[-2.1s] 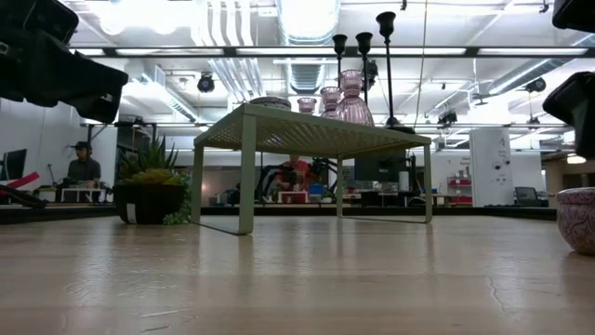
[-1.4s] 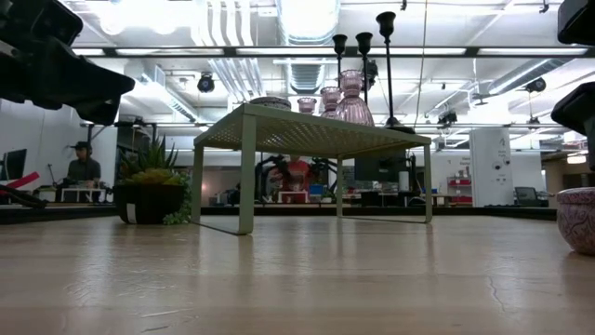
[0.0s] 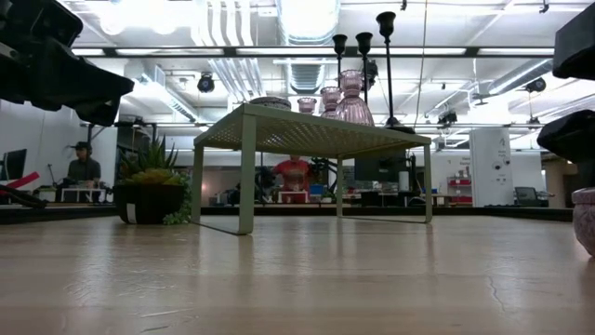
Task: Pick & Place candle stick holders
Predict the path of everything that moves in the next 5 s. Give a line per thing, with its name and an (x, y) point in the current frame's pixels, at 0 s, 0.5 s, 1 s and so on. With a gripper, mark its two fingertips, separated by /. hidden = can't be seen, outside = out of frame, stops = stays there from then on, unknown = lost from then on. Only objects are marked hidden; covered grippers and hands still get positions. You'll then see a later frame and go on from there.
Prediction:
pink patterned round candle tin: (593, 222) (573, 179) (408, 75) (336, 36) (311, 75) (305, 91) (305, 90) (305, 92) (299, 100) (297, 99) (293, 99)
robot's right gripper: outside/(593, 231) outside/(552, 195) (416, 70)/(400, 101) (326, 27)/(334, 55) (294, 65)/(308, 84) (293, 87)/(308, 103) (293, 85)/(309, 102) (291, 84)/(312, 102) (284, 99)/(307, 115) (281, 95)/(304, 112) (276, 88)/(303, 109)

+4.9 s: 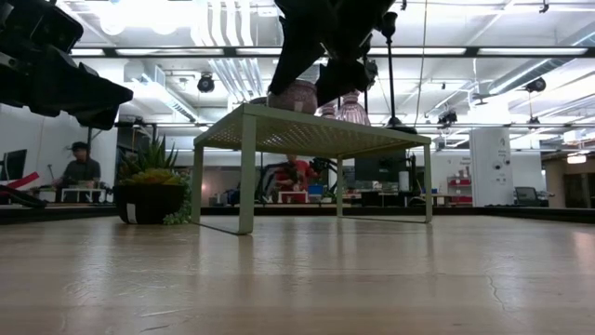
robot's left gripper: (129, 75)/(128, 74) (129, 75)/(128, 74) (129, 75)/(128, 74) (129, 75)/(128, 74) (129, 75)/(128, 75) (129, 75)/(128, 75) (129, 75)/(128, 75) (129, 74)/(128, 74) (122, 39)/(122, 39) (123, 20)/(122, 19) (116, 7)/(115, 6)
robot's right gripper: (276, 90)/(303, 110) (285, 61)/(308, 86) (300, 31)/(307, 55) (313, 12)/(313, 12) outside (450, 18)/(450, 18) (476, 59)/(476, 59) (494, 85)/(494, 85) (497, 103)/(497, 103) (486, 109)/(486, 109) (486, 122)/(486, 122)

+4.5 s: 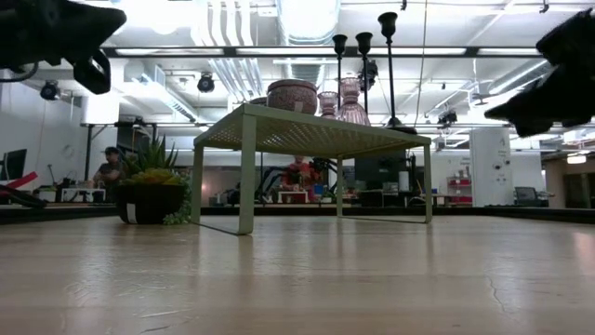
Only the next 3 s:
robot's left gripper: (123, 20)/(122, 19) (116, 7)/(115, 6) (116, 7)/(115, 6) (122, 45)/(122, 45) (131, 71)/(131, 70) stops
robot's right gripper: (486, 109)/(486, 109) (486, 122)/(486, 122) stops

